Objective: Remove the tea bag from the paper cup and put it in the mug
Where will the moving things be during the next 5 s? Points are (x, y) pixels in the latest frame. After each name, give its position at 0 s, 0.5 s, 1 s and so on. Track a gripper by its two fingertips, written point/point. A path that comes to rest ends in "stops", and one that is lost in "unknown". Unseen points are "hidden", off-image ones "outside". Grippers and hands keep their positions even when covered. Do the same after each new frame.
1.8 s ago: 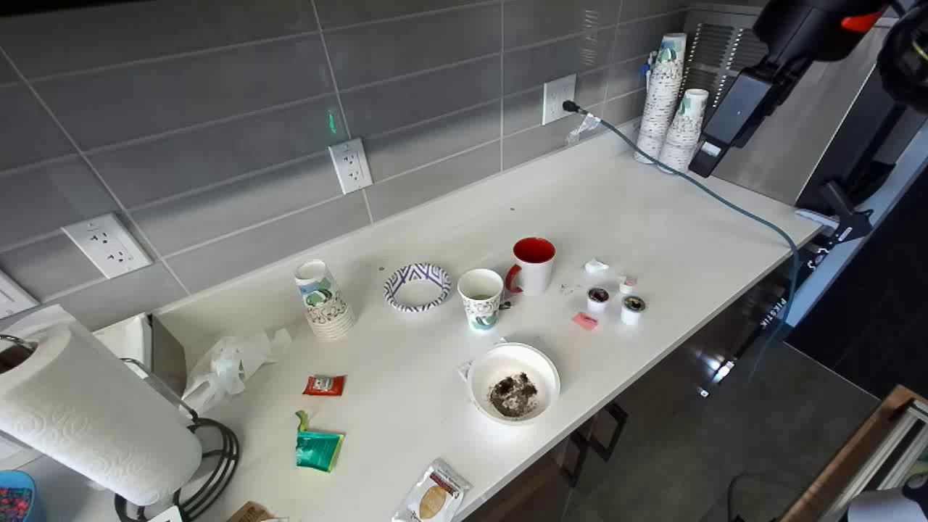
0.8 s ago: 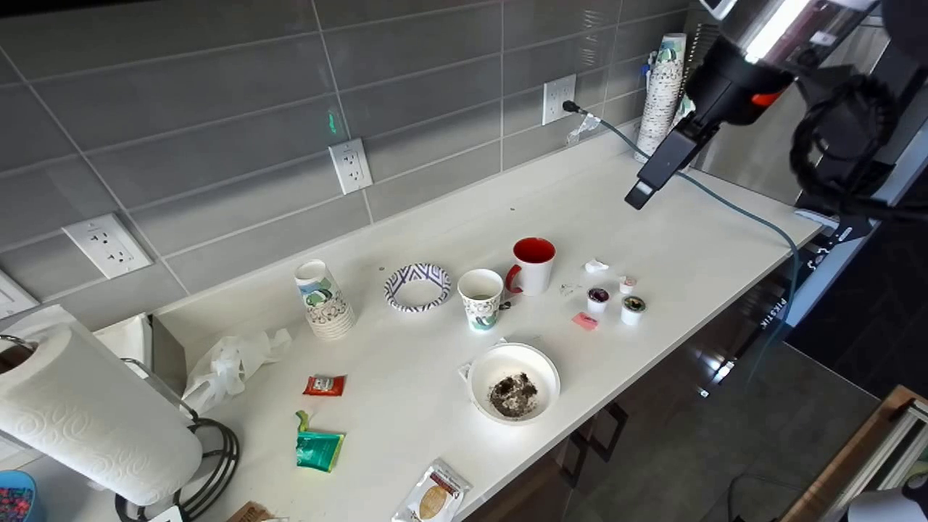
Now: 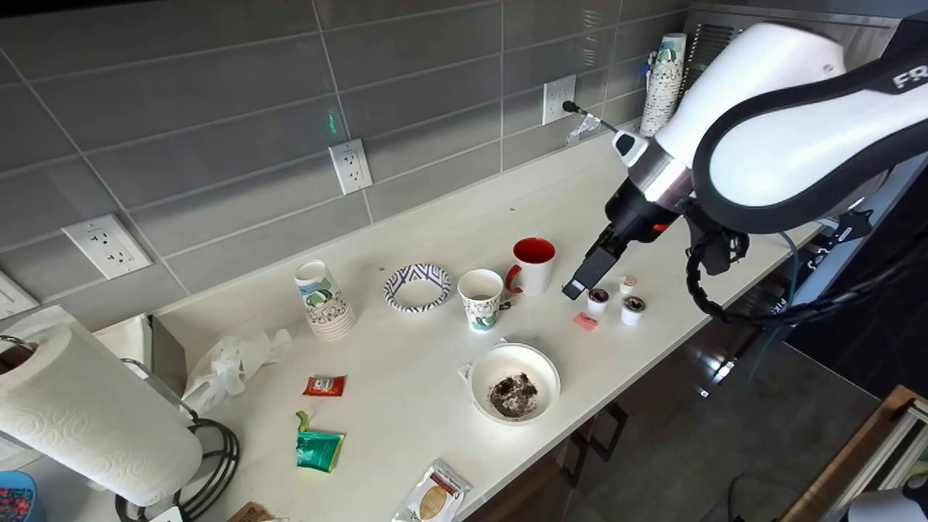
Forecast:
gripper: (587, 266)/(570, 294) (567, 297)/(552, 322) (563, 295)/(550, 321) (557, 300)/(547, 327) (557, 294)/(546, 322) (546, 273)/(534, 307) (538, 280)/(528, 316) (533, 298)/(527, 335) (530, 298)/(522, 333) (524, 297)/(514, 331) (519, 297)/(507, 329)

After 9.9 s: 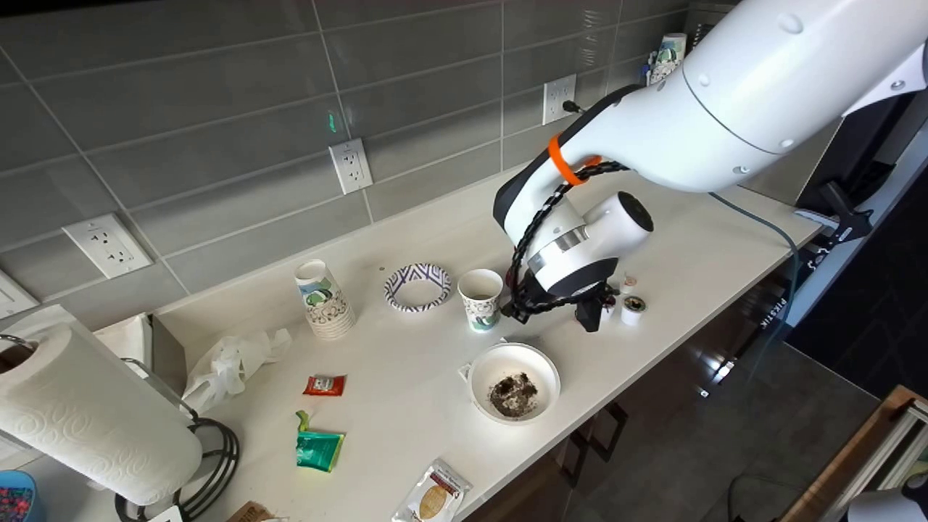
tea bag with string and tag: (484, 310) (483, 309) (483, 309) (484, 308) (483, 307) (484, 304) (482, 298) (481, 288) (476, 276) (468, 262) (471, 248)
gripper: (506, 313)/(505, 313) (505, 308)/(505, 308) (502, 292)/(502, 292) (515, 292)/(515, 292) (511, 271)/(511, 272) (513, 246)/(513, 247) (496, 232)/(496, 232) (488, 218)/(488, 219) (482, 204)/(482, 205) (475, 186)/(475, 186) (477, 170)/(477, 171)

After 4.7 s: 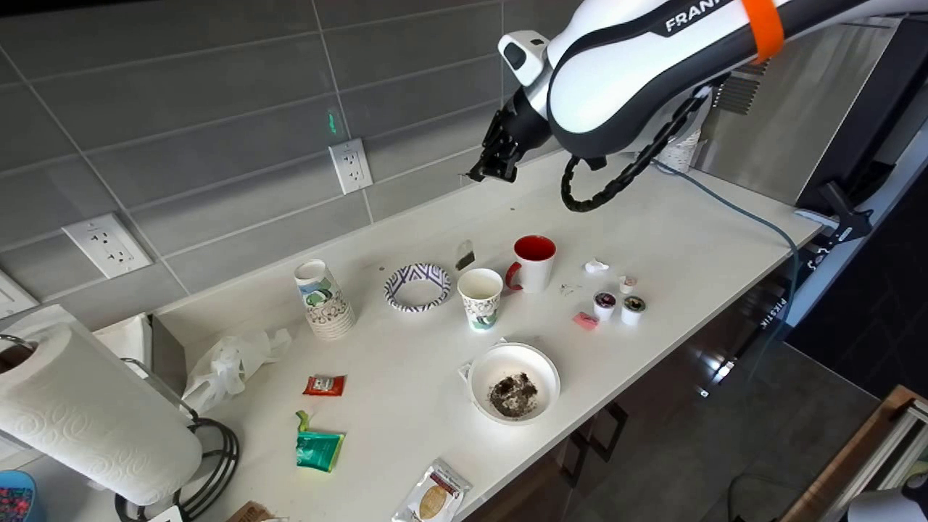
tea bag with string and tag: (464, 255) (477, 243) (491, 230) (512, 222) (540, 217) (536, 219) (539, 232) (535, 234) (535, 248) (532, 256) (532, 268)
gripper: (475, 177)/(475, 178) (480, 164)/(479, 165) (495, 150)/(495, 151) (532, 126)/(532, 127) (556, 134)/(556, 135) (558, 145)/(558, 146) (558, 156)/(558, 157) (555, 163)/(555, 163) (550, 177)/(550, 178) (549, 193)/(549, 193) (561, 214)/(561, 215)

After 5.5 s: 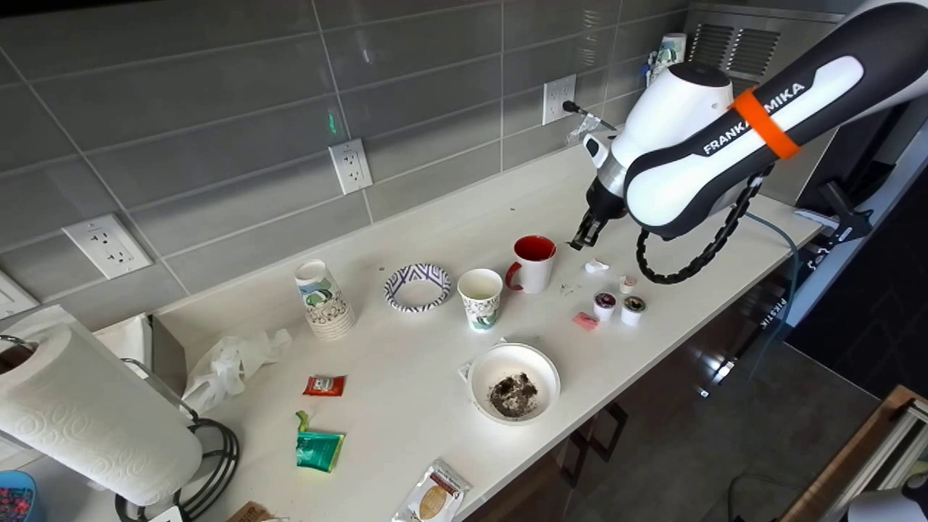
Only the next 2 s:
gripper: (575, 246)/(575, 246) (579, 265)/(579, 265) (584, 265)/(580, 276) (590, 244)/(582, 273) (584, 213)/(572, 248)

